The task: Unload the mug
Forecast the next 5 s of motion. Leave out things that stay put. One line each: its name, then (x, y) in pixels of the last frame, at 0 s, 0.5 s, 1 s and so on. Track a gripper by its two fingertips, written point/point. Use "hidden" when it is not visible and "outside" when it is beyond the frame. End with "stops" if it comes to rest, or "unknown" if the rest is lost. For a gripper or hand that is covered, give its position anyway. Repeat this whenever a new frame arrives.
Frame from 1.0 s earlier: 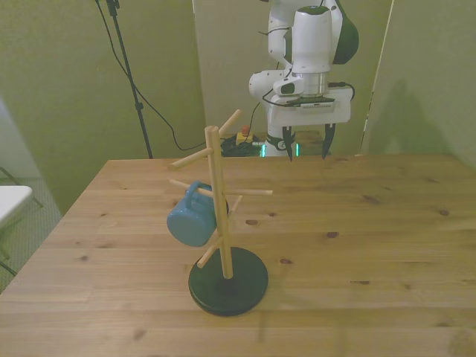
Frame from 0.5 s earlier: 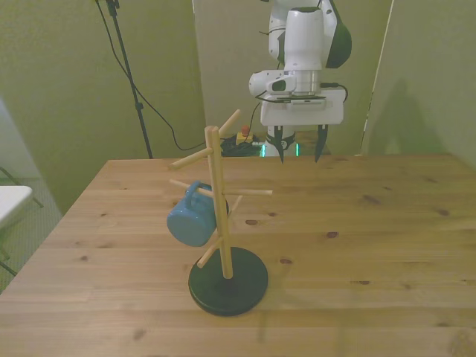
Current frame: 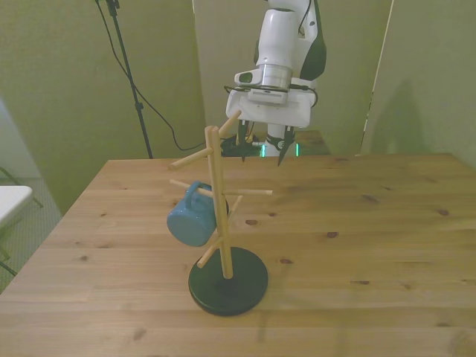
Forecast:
blue mug: (196, 215) (196, 215) (196, 215) (196, 215) (196, 215) (196, 215) (196, 215) (196, 215) (196, 214) (196, 213) (187, 206)
gripper: (246, 158)/(278, 162) (217, 170)/(250, 178) (190, 172)/(224, 182) (176, 183)/(208, 195) (167, 191)/(200, 204) (163, 200)/(197, 214) (162, 203)/(196, 217) (169, 206)/(190, 214) (177, 209)/(185, 212) (181, 209)/(181, 209) (174, 203)/(174, 203)

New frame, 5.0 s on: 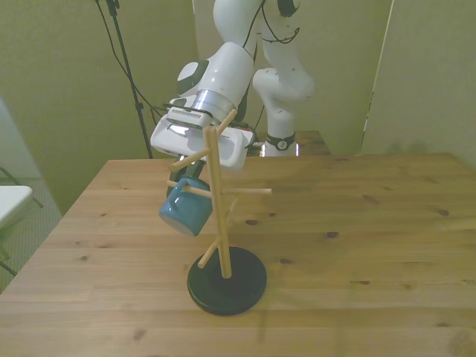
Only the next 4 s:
blue mug: (187, 206) (178, 198) (227, 190) (256, 176) (269, 162) (284, 160) (282, 173) (280, 184) (277, 184)
gripper: (174, 203)/(174, 203) (164, 196)/(164, 196) (202, 189)/(202, 189) (246, 180)/(246, 180) (254, 163)/(254, 163) (270, 161)/(270, 161) (268, 175)/(268, 175) (267, 188)/(267, 188) (265, 187)/(265, 187)

